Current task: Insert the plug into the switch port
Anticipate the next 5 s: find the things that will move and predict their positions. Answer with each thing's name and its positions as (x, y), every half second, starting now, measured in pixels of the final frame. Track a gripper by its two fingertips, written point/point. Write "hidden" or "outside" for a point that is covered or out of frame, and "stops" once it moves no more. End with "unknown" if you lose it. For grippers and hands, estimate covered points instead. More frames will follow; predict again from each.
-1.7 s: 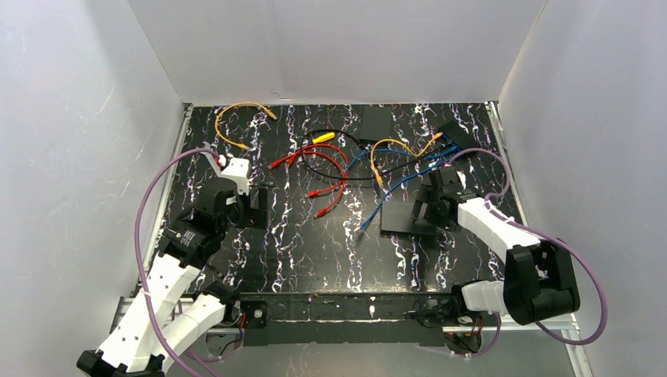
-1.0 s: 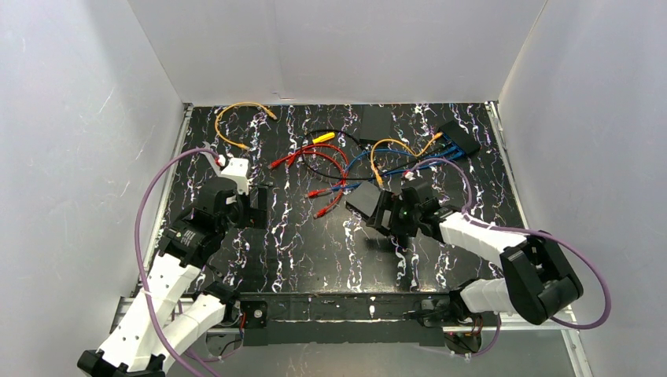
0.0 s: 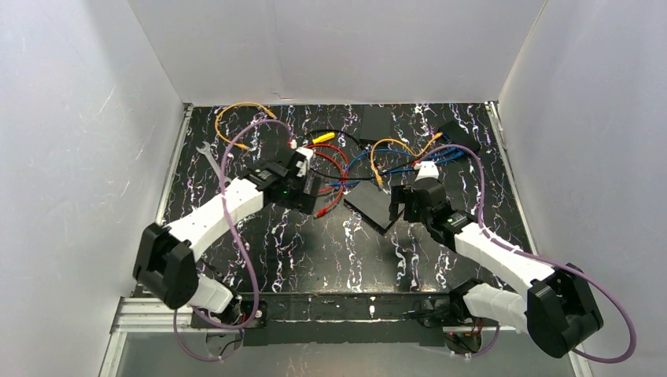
red patch cable: (321, 173) (321, 173) (311, 172) (295, 171) (278, 170) (263, 172) (244, 180) (242, 181) (235, 197) stops
red patch cable: (317, 169) (317, 169) (307, 169) (291, 170) (274, 170) (259, 174) (242, 182) (240, 183) (234, 199) stops
long blue patch cable: (388, 177) (388, 177) (385, 178) (380, 179) (375, 180) (373, 180) stops
blue patch cable: (392, 155) (392, 155) (387, 154) (378, 152) (369, 151) (361, 150) (354, 153) stops
orange patch cable: (400, 152) (400, 152) (395, 151) (386, 148) (378, 146) (370, 145) (365, 147) stops
small black switch box: (459, 139) (459, 139) (454, 139) (447, 139) (440, 139) (433, 139) stops
looped black cable: (354, 158) (354, 158) (352, 156) (349, 151) (346, 147) (342, 145) stops
yellow-handled screwdriver: (321, 139) (321, 139) (321, 136) (322, 131) (322, 127) (323, 121) (323, 112) stops
left gripper: (316, 179)/(308, 212) (335, 189)/(327, 209) (335, 189)/(327, 203) (322, 181)/(315, 194) (308, 173)/(303, 185) (296, 172)/(291, 183) (277, 177)/(273, 187) (275, 177)/(271, 187) (282, 190)/(277, 201) (283, 200)/(276, 210) (280, 213)/(273, 221)

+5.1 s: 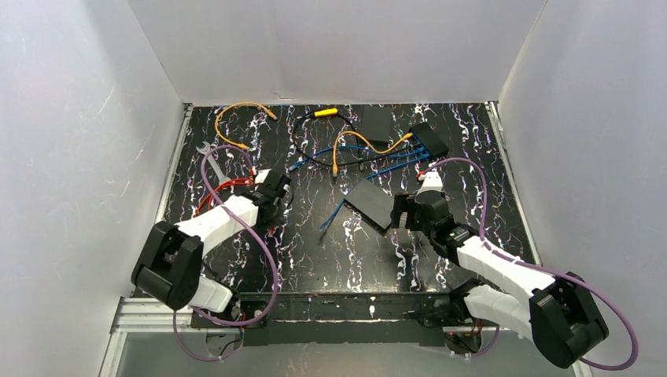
red patch cable: (232, 199) (232, 199) (241, 203) (250, 207) (254, 208) (256, 210) (257, 212) (259, 213) (269, 210) (296, 196) (303, 192)
red patch cable: (233, 201) (233, 201) (238, 204) (242, 206) (242, 207) (243, 208) (244, 209) (245, 210) (252, 211) (280, 205) (290, 205)
left gripper: (279, 217)/(272, 224) (280, 222)/(273, 228) (291, 212)/(285, 218) (302, 201)/(298, 207) (311, 206)/(307, 213) (316, 209)/(311, 215) (317, 208)/(312, 216) (317, 205)/(310, 216) (308, 186)/(295, 209) (294, 165)/(296, 201) (315, 195)/(302, 223)
right gripper: (398, 196)/(394, 227) (397, 197)/(394, 227) (376, 209)/(380, 235) (354, 222)/(365, 243) (331, 236)/(343, 248) (318, 227)/(324, 239) (316, 224)/(320, 234) (315, 218)/(318, 225) (325, 200)/(323, 206) (357, 187)/(353, 193) (363, 182)/(359, 187)

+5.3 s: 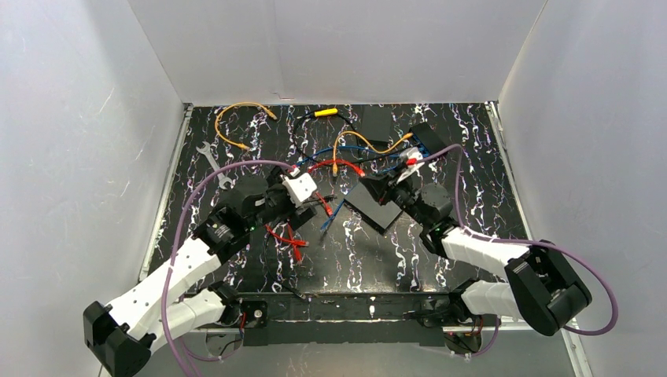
red patch cable: (312, 194) (305, 172) (299, 217) (297, 241) (297, 243) (297, 243) (302, 254) (304, 254) (317, 254) (330, 262) (339, 271)
red patch cable: (295, 211) (293, 202) (284, 225) (281, 236) (281, 237) (281, 238) (281, 244) (281, 245) (284, 246) stops
left gripper: (314, 203)/(298, 228) (303, 203)/(291, 227) (314, 209)/(297, 233) (327, 205)/(310, 231) (334, 202)/(323, 222) (339, 201)/(334, 210) (341, 201)/(337, 207) (334, 188)/(331, 195) (334, 186)/(331, 194) (337, 198)/(332, 205) (339, 210)/(334, 217)
right gripper: (365, 175)/(361, 180) (358, 152)/(353, 157) (348, 184)/(346, 189) (344, 198)/(342, 203) (344, 199)/(342, 204) (344, 199)/(342, 204) (346, 198)/(344, 206) (364, 183)/(367, 201) (393, 172)/(389, 197) (396, 171)/(387, 200) (394, 176)/(383, 205)

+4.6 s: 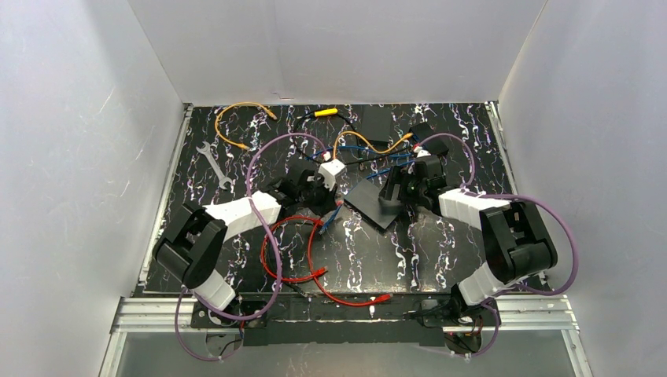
right gripper: (394, 172)/(385, 201) (394, 178)/(382, 207) (385, 166)/(375, 194) (379, 166)/(370, 193) (377, 166)/(368, 193) (377, 166)/(367, 193) (376, 166)/(366, 193) (376, 166)/(366, 193) (375, 165)/(365, 192) (372, 164)/(362, 190) (370, 164)/(361, 190)

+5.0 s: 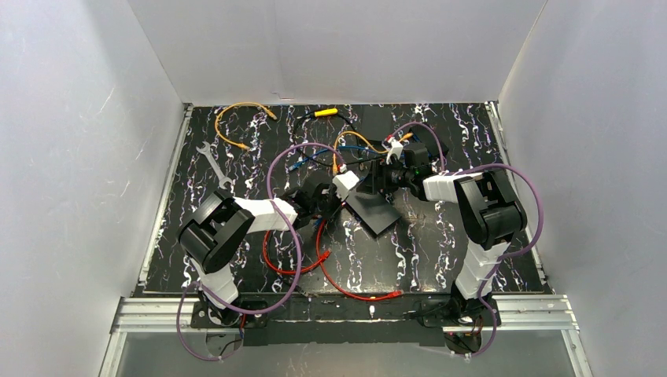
left gripper: (343, 203)/(340, 210) (343, 203)/(340, 210) (345, 199)/(342, 206) (345, 199)/(342, 207) (346, 200)/(343, 207) (347, 199)/(343, 207) (344, 192)/(335, 209) (337, 194)/(324, 213) (329, 206)/(314, 223) (326, 213)/(315, 226) (317, 206)/(309, 216)

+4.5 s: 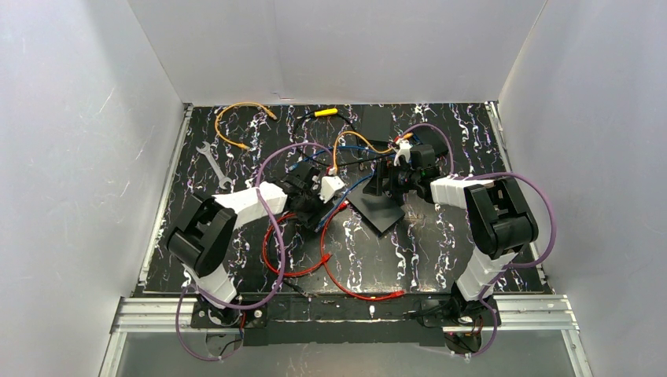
red patch cable: (289, 245) (293, 242) (298, 240) (313, 244) (331, 251) (332, 250) (313, 240) (294, 231) (291, 230) (301, 235) (303, 229)
left gripper: (325, 213)/(315, 226) (316, 205)/(308, 216) (308, 197)/(301, 205) (316, 196)/(311, 203) (334, 199)/(329, 206) (335, 201)/(330, 208) (328, 198)/(323, 205) (321, 195)/(316, 202) (325, 199)/(320, 206) (339, 209)/(334, 216) (343, 218)/(338, 227)
right gripper: (378, 165)/(368, 193) (378, 165)/(368, 193) (378, 165)/(368, 193) (378, 165)/(368, 193) (379, 167)/(368, 195) (380, 169)/(368, 196) (380, 168)/(366, 194) (379, 167)/(365, 192) (373, 167)/(358, 189) (360, 169)/(349, 187) (355, 173)/(343, 189)

